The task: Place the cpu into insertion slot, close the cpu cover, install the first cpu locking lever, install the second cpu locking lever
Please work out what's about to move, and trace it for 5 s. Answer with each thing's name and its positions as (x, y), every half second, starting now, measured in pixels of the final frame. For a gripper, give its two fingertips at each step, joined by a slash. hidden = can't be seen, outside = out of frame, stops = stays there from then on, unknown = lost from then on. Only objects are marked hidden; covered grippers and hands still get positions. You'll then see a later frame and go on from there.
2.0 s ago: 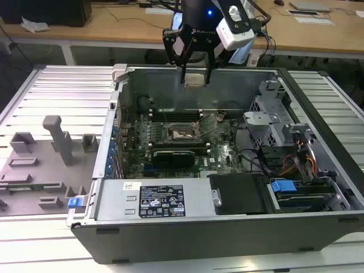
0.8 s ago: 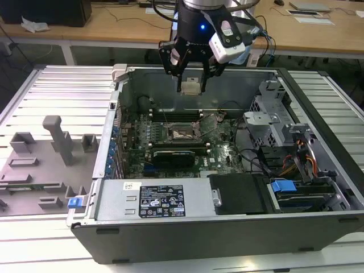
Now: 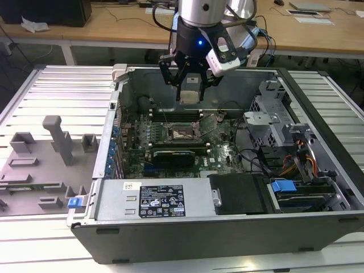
silver CPU chip: (189, 97) (189, 101) (189, 103) (190, 104) (190, 105) (190, 105) (190, 106) stops
gripper: (199, 98)/(180, 97) (198, 104)/(179, 103) (199, 105)/(180, 103) (199, 107)/(181, 103) (200, 108)/(182, 103) (200, 109)/(183, 103) (200, 110)/(184, 103) (200, 112)/(185, 103) (200, 112)/(186, 103) stops

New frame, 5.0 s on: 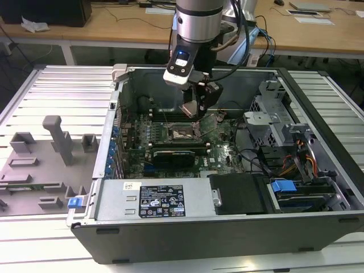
silver CPU chip: (191, 109) (191, 110) (191, 111) (192, 112) (192, 113) (192, 113) (192, 115) (190, 117) (189, 120) (188, 122) (187, 124)
gripper: (200, 115)/(189, 104) (199, 117)/(190, 105) (199, 118)/(191, 106) (198, 119)/(193, 107) (197, 121)/(194, 108) (195, 122)/(195, 110) (195, 124)/(194, 112) (194, 126)/(193, 113) (193, 128)/(191, 116) (191, 130)/(189, 118) (190, 132)/(188, 120)

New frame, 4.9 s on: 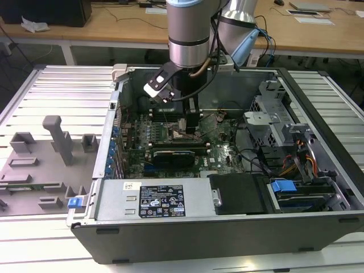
silver CPU chip: (187, 124) (186, 124) (185, 125) (185, 126) (184, 128) (184, 129) stops
gripper: (190, 132)/(188, 120) (189, 132)/(187, 120) (188, 132)/(186, 120) (186, 133)/(185, 121) (185, 135)/(184, 123) (185, 135)/(183, 124) (184, 136)/(183, 124) (184, 137)/(183, 125) stops

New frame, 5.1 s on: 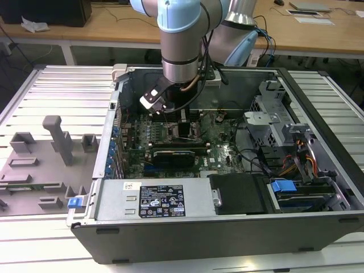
gripper: (183, 139)/(182, 127) (183, 139)/(182, 126) (184, 138)/(182, 124) (184, 138)/(182, 125) (183, 134)/(183, 129) (183, 132)/(183, 132) (183, 132)/(183, 132) (183, 131)/(183, 130) (183, 127)/(183, 127) (184, 122)/(184, 122) (184, 117)/(184, 117)

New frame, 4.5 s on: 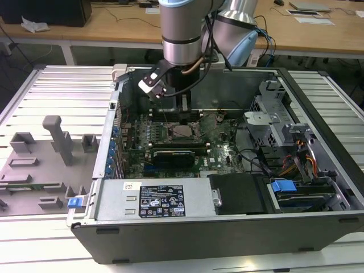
gripper: (184, 122)/(184, 122) (184, 117)/(184, 117) (184, 116)/(184, 116) (184, 116)/(184, 116) (185, 116)/(184, 116) (185, 116)/(184, 116) (187, 116)/(187, 116) (190, 116)/(190, 116) (193, 116)/(193, 116) (195, 116)/(195, 116) (201, 116)/(201, 116)

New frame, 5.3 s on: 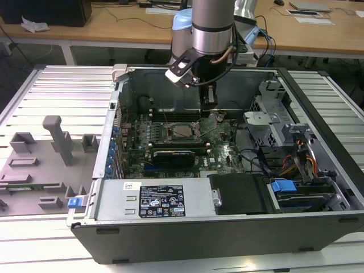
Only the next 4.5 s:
gripper: (205, 116)/(204, 116) (207, 116)/(207, 116) (209, 116)/(209, 116) (211, 116)/(211, 116) (213, 116)/(213, 116) (214, 116)/(214, 116) (217, 116)/(217, 116) (223, 117)/(223, 117) (222, 120)/(222, 120) (221, 123)/(221, 122)

